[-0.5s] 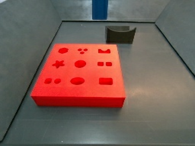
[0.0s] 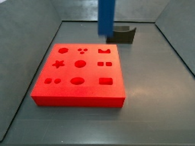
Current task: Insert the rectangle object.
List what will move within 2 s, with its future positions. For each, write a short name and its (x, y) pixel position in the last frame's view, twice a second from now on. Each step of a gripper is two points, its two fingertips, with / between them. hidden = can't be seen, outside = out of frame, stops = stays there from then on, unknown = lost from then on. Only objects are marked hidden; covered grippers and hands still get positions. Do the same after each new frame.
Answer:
blue rectangular block: (107, 4) (111, 24) (114, 42) (109, 49) (104, 57)
robot gripper: outside outside (103, 45)/(124, 43) (99, 52)/(119, 51) (95, 60)/(114, 59)

